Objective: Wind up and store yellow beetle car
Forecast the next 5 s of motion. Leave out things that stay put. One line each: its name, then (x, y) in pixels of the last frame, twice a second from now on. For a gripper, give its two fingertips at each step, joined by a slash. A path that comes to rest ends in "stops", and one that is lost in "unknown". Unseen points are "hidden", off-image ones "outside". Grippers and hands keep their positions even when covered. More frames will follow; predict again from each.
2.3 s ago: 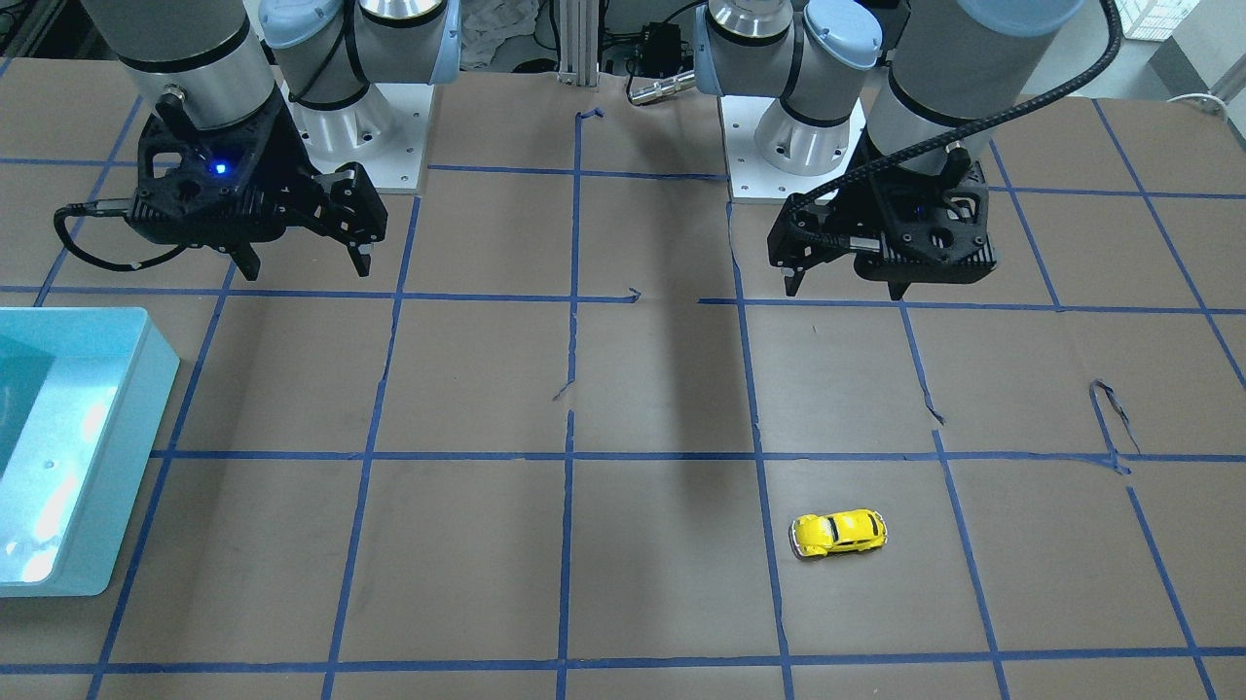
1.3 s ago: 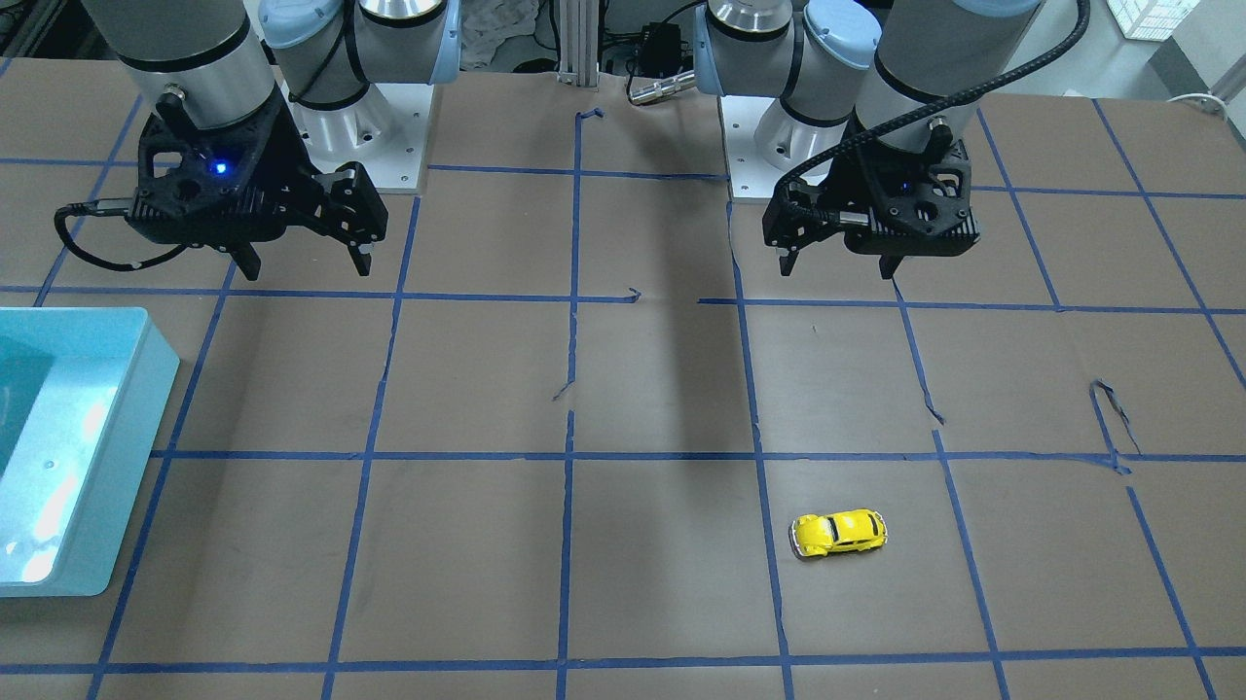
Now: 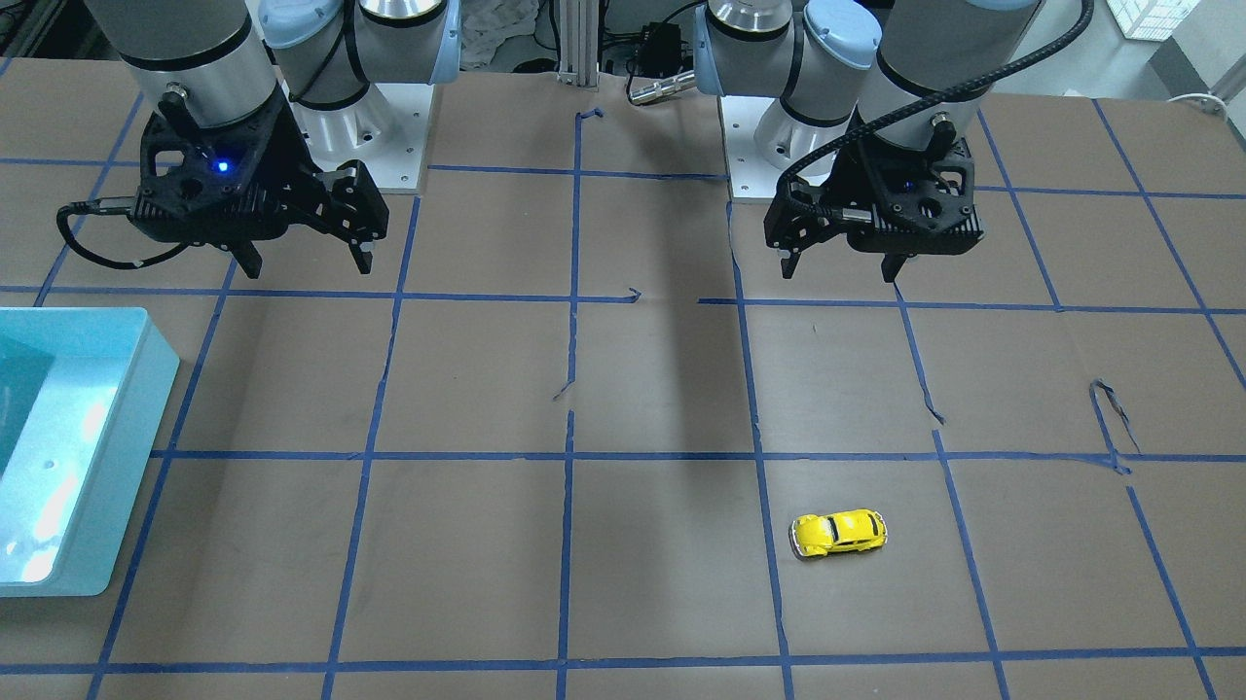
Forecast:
robot's left gripper: (879, 276)/(788, 273) (878, 275)/(788, 273) (879, 278)/(788, 276) (877, 278)/(787, 277) (874, 280)/(784, 277) (881, 303)/(791, 305) (878, 314)/(821, 358) (851, 358)/(841, 427) (843, 420)/(853, 492) (839, 464)/(857, 537) (830, 487)/(850, 558)

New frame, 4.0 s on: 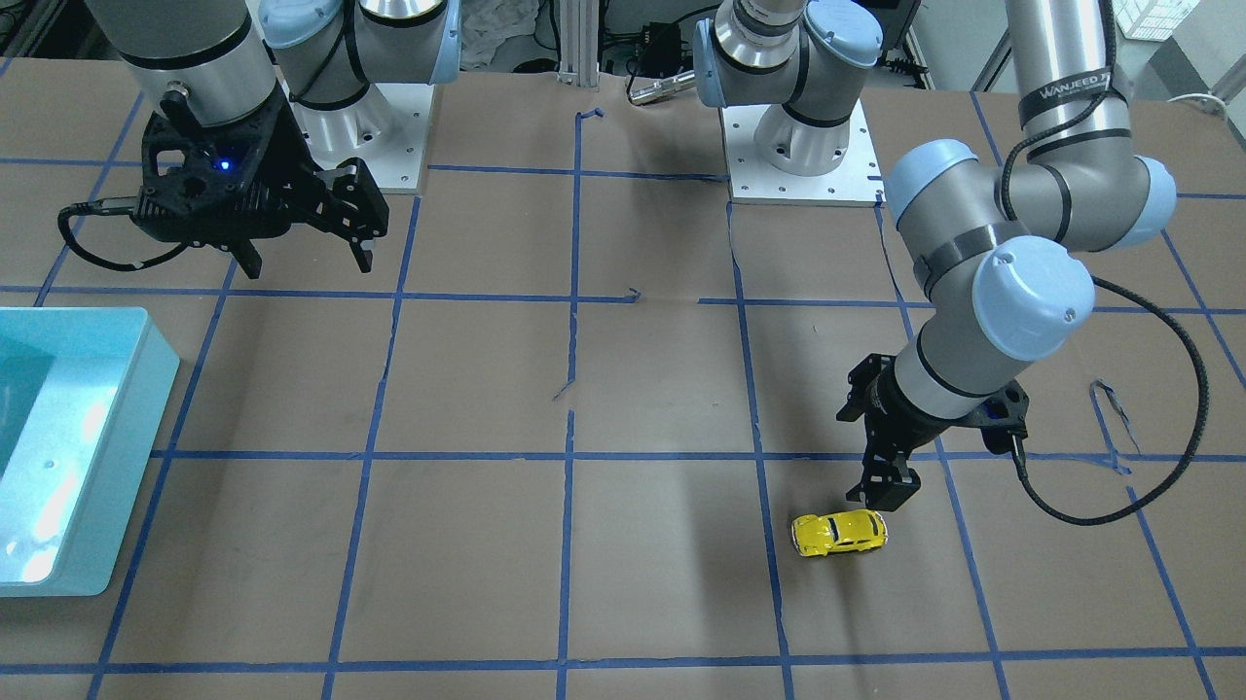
yellow beetle toy car: (837, 533) (837, 533) (837, 533) (837, 532) (826, 529) (808, 527) (794, 524) (792, 520) (790, 515) (805, 515) (819, 515)
robot's left gripper: (843, 420)/(853, 492) (839, 464)/(857, 537) (830, 487)/(850, 558) (824, 493)/(843, 561) (828, 521)/(839, 555) (797, 527)/(807, 562) (781, 510)/(786, 545) (781, 507)/(784, 542) (780, 503)/(783, 538) (787, 504)/(791, 538) (807, 504)/(812, 539)

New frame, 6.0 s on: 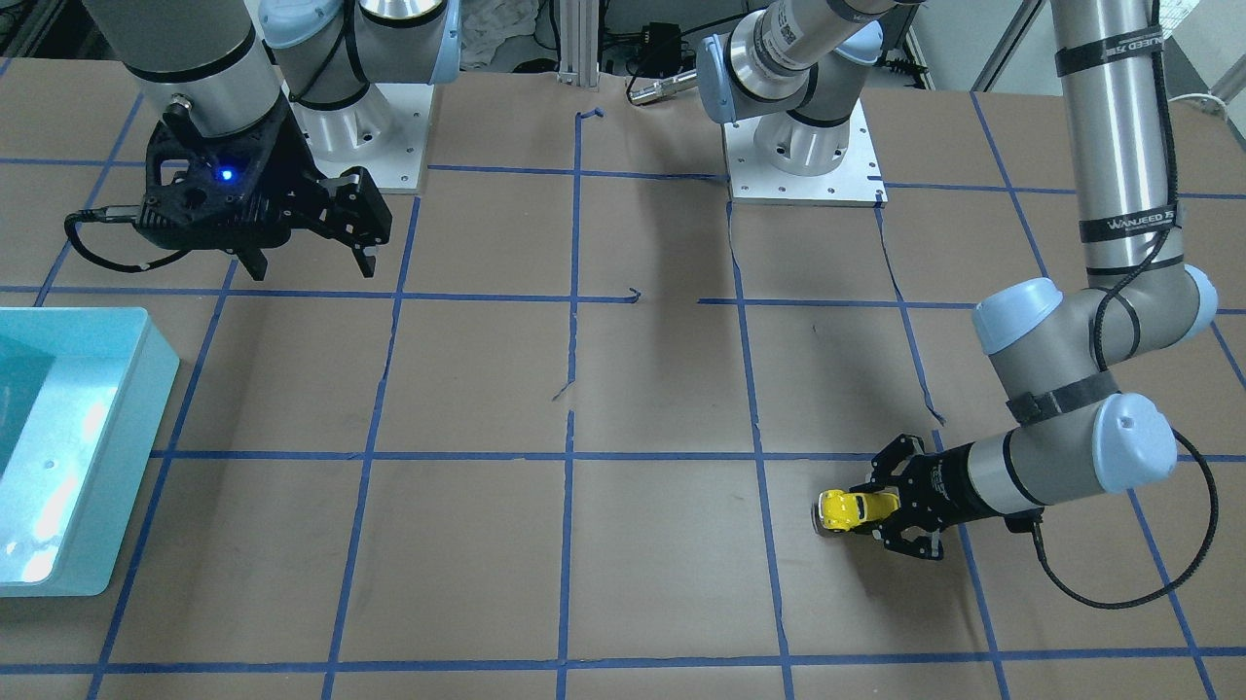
yellow beetle toy car: (862, 507) (874, 507) (886, 506) (806, 502) (606, 494) (370, 484) (289, 479) (208, 475) (197, 474) stops
robot's left gripper: (852, 495)/(857, 529) (869, 492)/(874, 526) (885, 488)/(890, 522) (890, 473)/(902, 536) (919, 457)/(924, 527) (957, 415)/(916, 472) (967, 332)/(896, 368) (962, 293)/(874, 318) (902, 274)/(811, 291) (883, 263)/(794, 276) (877, 267)/(785, 269)
robot's right gripper: (367, 269)/(268, 272) (367, 269)/(268, 272) (367, 269)/(268, 272) (367, 269)/(268, 272) (367, 269)/(268, 272) (369, 271)/(271, 274) (371, 285)/(274, 288) (373, 294)/(278, 297) (375, 304)/(282, 329) (370, 304)/(308, 367) (308, 333)/(279, 406)

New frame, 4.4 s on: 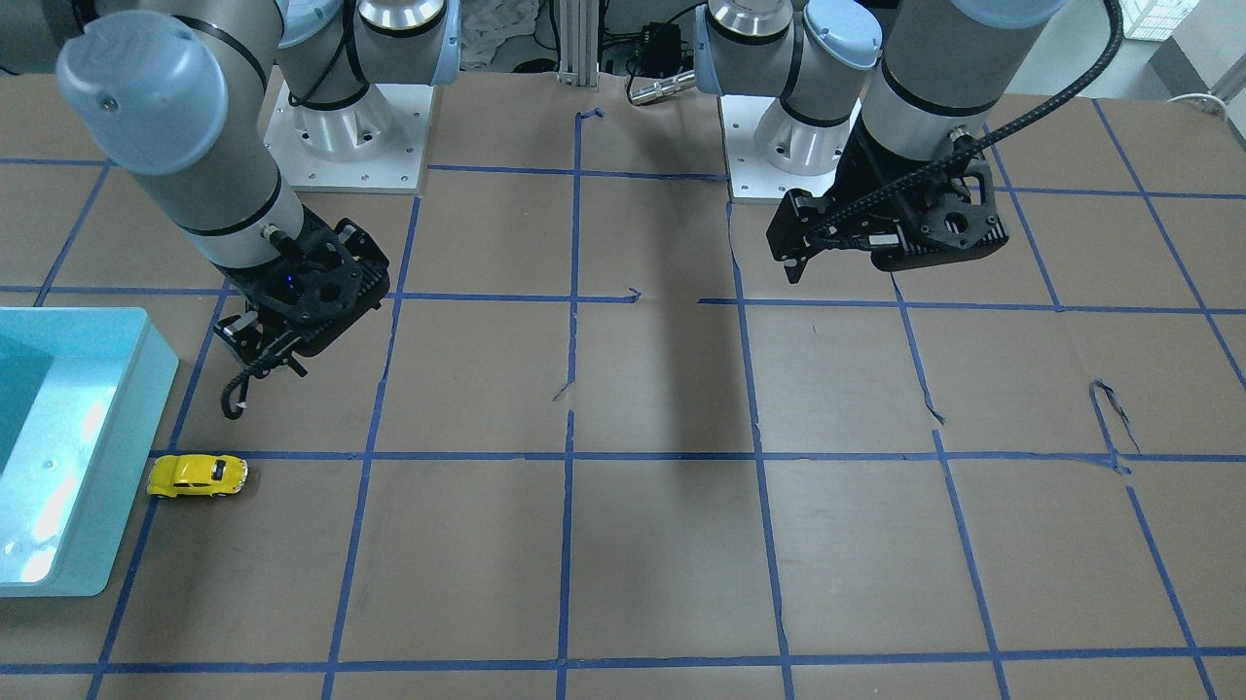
yellow beetle toy car: (197, 474) (197, 474) (197, 474) (197, 474) (198, 474) (201, 473) (204, 473) (192, 470) (162, 462) (100, 446) (39, 429)
robot's left gripper: (883, 264)/(794, 277) (878, 267)/(787, 269) (863, 263)/(773, 262) (850, 254)/(760, 253) (858, 256)/(769, 255) (860, 258)/(771, 256) (869, 263)/(780, 259) (876, 262)/(787, 258) (877, 262)/(787, 259) (876, 263)/(787, 259) (886, 265)/(796, 257)
robot's right gripper: (371, 306)/(302, 363) (323, 328)/(293, 401) (218, 376)/(200, 450) (202, 410)/(190, 482) (207, 433)/(198, 502) (208, 441)/(202, 492) (211, 450)/(206, 483) (212, 456)/(205, 491) (172, 440)/(164, 479) (100, 432)/(89, 472) (1, 409)/outside

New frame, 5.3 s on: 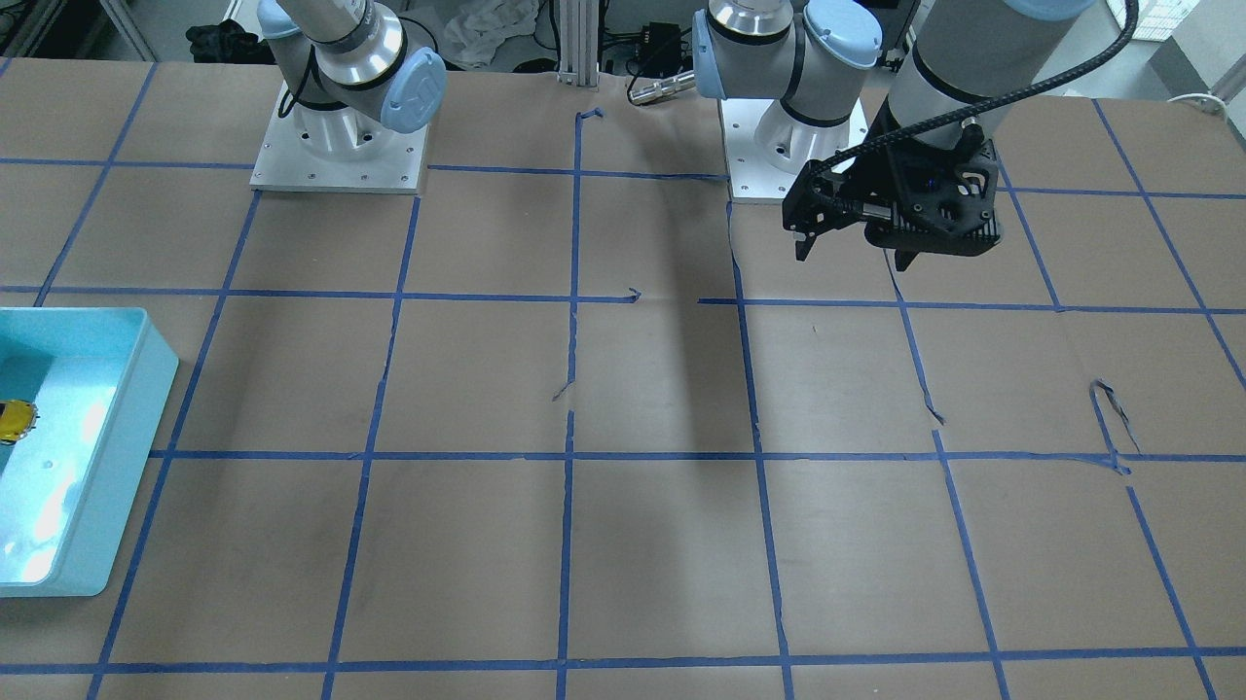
yellow beetle toy car: (4, 420) (21, 427) (39, 434) (42, 440) stops
robot's right gripper: outside (26, 413)/(17, 448) (43, 418)/(35, 451) (40, 406)/(26, 460) outside outside outside (36, 179)/outside (204, 181)/(122, 255) (338, 181)/(251, 242) (390, 189)/(288, 225)

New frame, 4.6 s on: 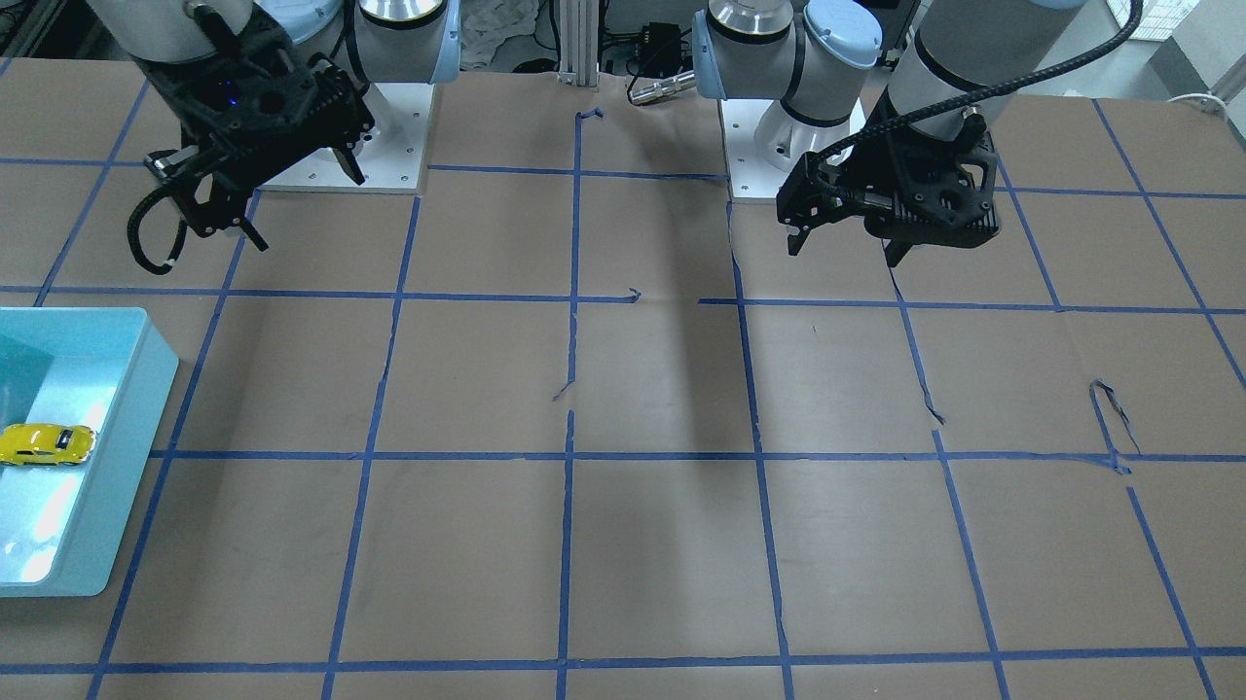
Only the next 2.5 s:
robot's right gripper: (352, 182)/(263, 240) (391, 191)/(288, 221) (374, 203)/(265, 204) (363, 209)/(253, 204) stops

